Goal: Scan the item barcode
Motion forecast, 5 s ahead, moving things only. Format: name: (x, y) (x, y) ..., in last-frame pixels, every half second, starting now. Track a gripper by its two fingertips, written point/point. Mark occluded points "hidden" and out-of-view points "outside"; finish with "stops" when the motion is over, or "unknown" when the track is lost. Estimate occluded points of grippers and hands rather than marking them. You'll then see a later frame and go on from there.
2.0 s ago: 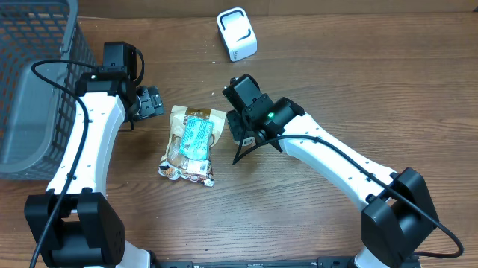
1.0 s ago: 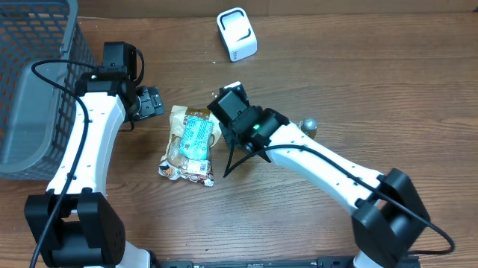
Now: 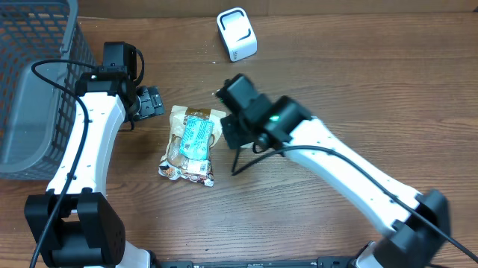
small teal packet: hidden (226, 154) (226, 158) (227, 163) stops
robot's right gripper: (236, 130)/(236, 130) (223, 151)/(223, 151) (223, 164)/(223, 164) (229, 165)/(229, 165) (229, 163)/(234, 165) (223, 165)/(243, 168) (230, 158)/(253, 158) (229, 158)/(258, 157) stops

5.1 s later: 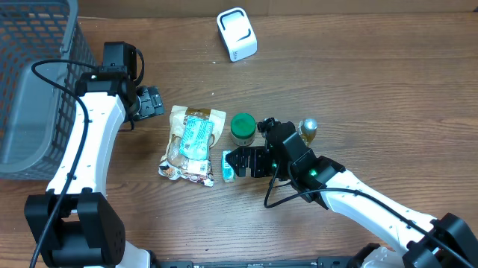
robot's right gripper: (229, 158)/(258, 157) (229, 158)/(258, 157) (229, 158)/(258, 157) (229, 158)/(258, 157) (229, 158)/(258, 157) (228, 155)/(256, 154) (232, 163)/(261, 160) (233, 143)/(267, 137) (227, 142)/(261, 136) (209, 148)/(226, 145) (200, 143)/(217, 141)

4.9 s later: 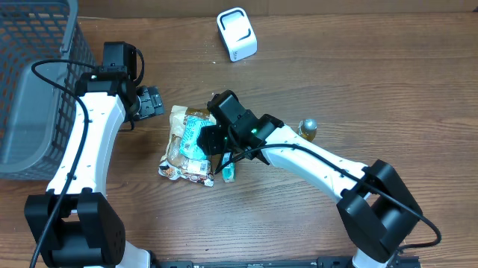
robot's right gripper: (201, 143)/(217, 141) (206, 136)/(227, 133) (224, 140)/(248, 136) (227, 137)/(254, 132) (226, 136)/(258, 131) (225, 135)/(261, 129) (223, 128)/(259, 123) (226, 125)/(261, 123) (230, 132)/(260, 130) (236, 128)/(254, 127) (242, 135)/(261, 132)

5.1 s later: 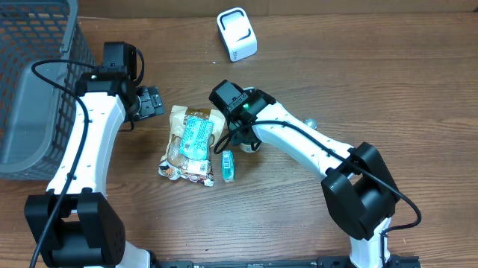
robot's right gripper: (241, 134)/(260, 131) (236, 134)/(261, 128) (232, 116)/(267, 112) (232, 122)/(267, 124) (231, 133)/(264, 135) (234, 135)/(264, 137) (233, 136)/(266, 139) (241, 136)/(262, 138) (239, 138)/(266, 134) (242, 138)/(264, 137) (247, 134)/(268, 133)

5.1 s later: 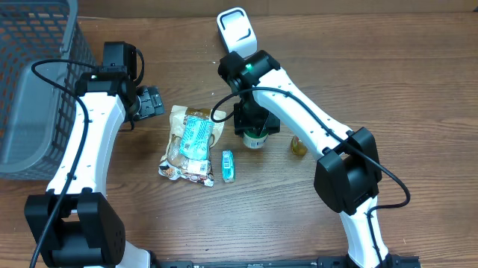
green-lidded white jar: (255, 133) (240, 149) (229, 158) (226, 156) (228, 156) (226, 159) (223, 163) (228, 150) (234, 121) (241, 89) hidden
robot's right gripper: (246, 137)/(267, 136) (231, 155)/(253, 157) (213, 159)/(234, 163) (213, 155)/(234, 158) (215, 154)/(236, 157) (211, 160)/(232, 162) (211, 166)/(232, 166) (221, 164)/(241, 158) (233, 93)/(258, 85) (238, 79)/(263, 72) (243, 71)/(267, 66)

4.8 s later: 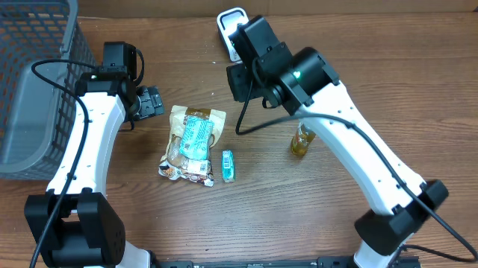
green-lidded white jar: hidden hidden hidden hidden hidden (236, 6) (234, 7) (234, 8) (257, 13) (307, 29) (357, 94)
robot's right gripper: (236, 81)/(260, 75) (252, 60)/(275, 58) (241, 62)/(261, 57) (230, 30)/(251, 26) (238, 11)/(257, 9) (231, 11)/(249, 8) (230, 15)/(247, 12) (229, 14)/(246, 10) (233, 16)/(250, 13) (291, 18)/(310, 24) (353, 97)/(371, 107)

